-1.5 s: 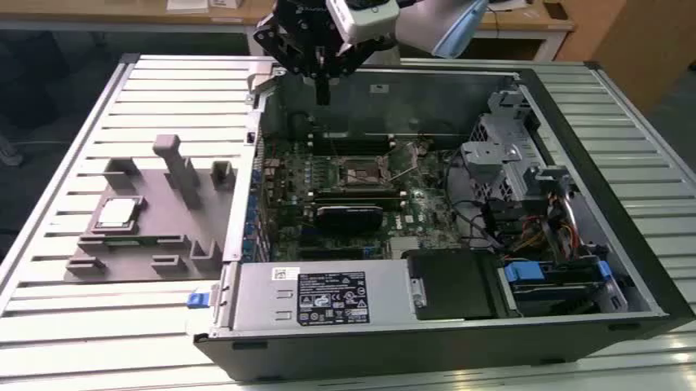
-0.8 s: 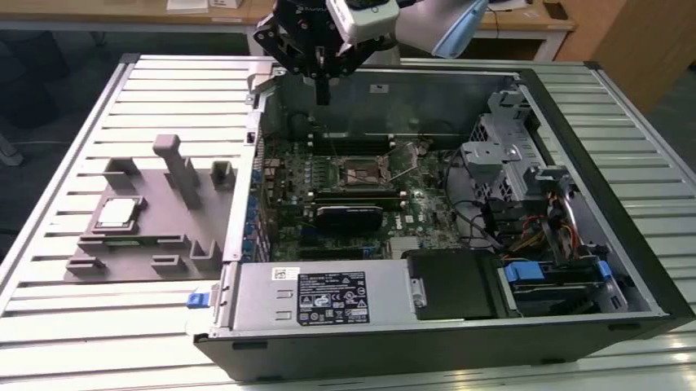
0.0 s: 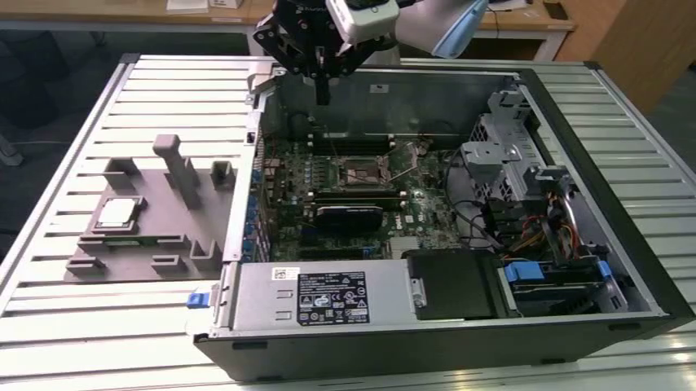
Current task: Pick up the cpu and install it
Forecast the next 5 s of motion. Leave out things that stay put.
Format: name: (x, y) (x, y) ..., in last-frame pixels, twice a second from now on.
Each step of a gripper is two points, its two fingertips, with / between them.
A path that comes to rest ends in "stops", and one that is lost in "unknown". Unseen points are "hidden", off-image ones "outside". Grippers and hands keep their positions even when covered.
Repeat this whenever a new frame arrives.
gripper: (324, 101)/(323, 101) (319, 101)/(319, 101) (314, 101)/(314, 101) (310, 101)/(309, 101) (304, 101)/(303, 101) (297, 101)/(297, 101) (292, 101)/(291, 101) (288, 101)/(287, 101) (283, 101)/(283, 101) (278, 101)/(277, 101) (272, 101)/(272, 101)

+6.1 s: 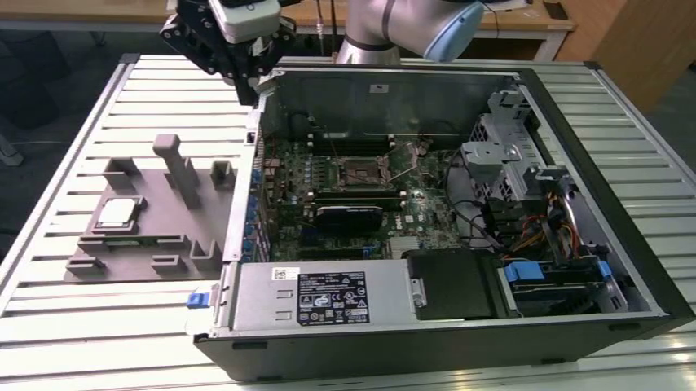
gripper: (251, 101)/(251, 101) (241, 101)/(240, 101) (230, 101)/(229, 101) (219, 101)/(218, 101) (208, 101)/(208, 101) (197, 101)/(197, 101) (185, 102)/(184, 102) (172, 102)/(172, 102) (160, 102)/(159, 102) (147, 102)/(147, 102) (135, 102)/(135, 102)

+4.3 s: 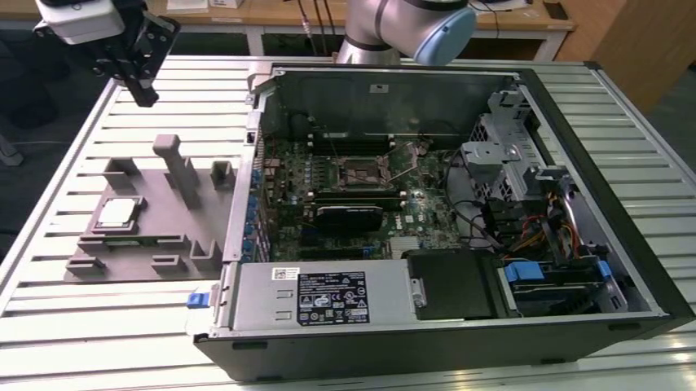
gripper: (152, 102)/(152, 102) (140, 102)/(139, 102) (128, 102)/(128, 102) (118, 104)/(117, 104) (113, 109)/(113, 109) (111, 115)/(110, 115) (112, 121)/(111, 121) (114, 127)/(114, 127) (116, 132)/(115, 132) (117, 135)/(116, 135) (117, 139)/(116, 139)

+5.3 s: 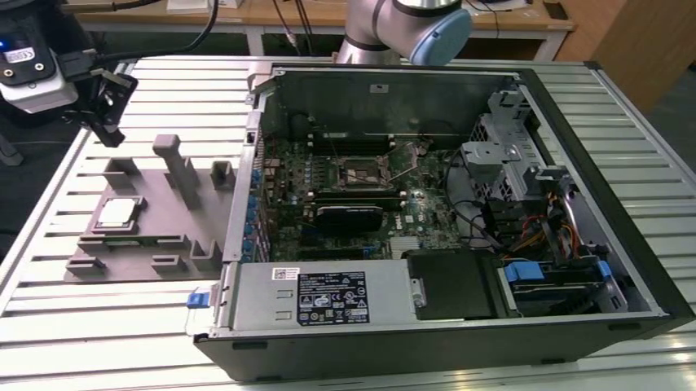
gripper: (117, 142)/(117, 142) (118, 145)/(117, 145) (117, 147)/(117, 147) (118, 148)/(117, 148) (116, 148)/(115, 148) (114, 150)/(114, 150) (114, 153)/(114, 153) (116, 157)/(116, 157) (118, 161)/(118, 161) (121, 166)/(120, 166) (120, 170)/(119, 170)

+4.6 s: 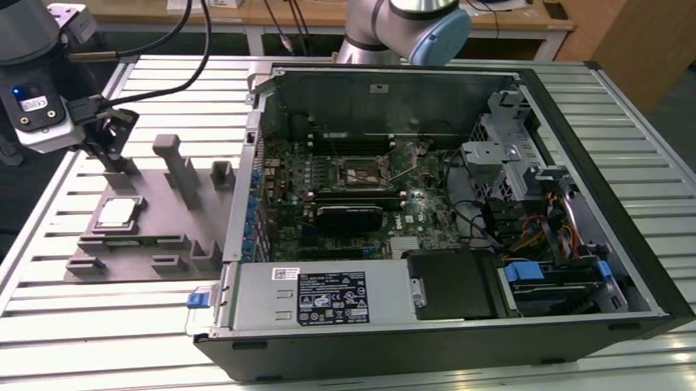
gripper: (121, 167)/(120, 167) (119, 171)/(119, 171) (118, 175)/(117, 175) (116, 178)/(116, 178) (116, 181)/(116, 181) (117, 184)/(117, 184) (118, 188)/(117, 188) (119, 191)/(118, 191) (119, 193)/(118, 193) stops

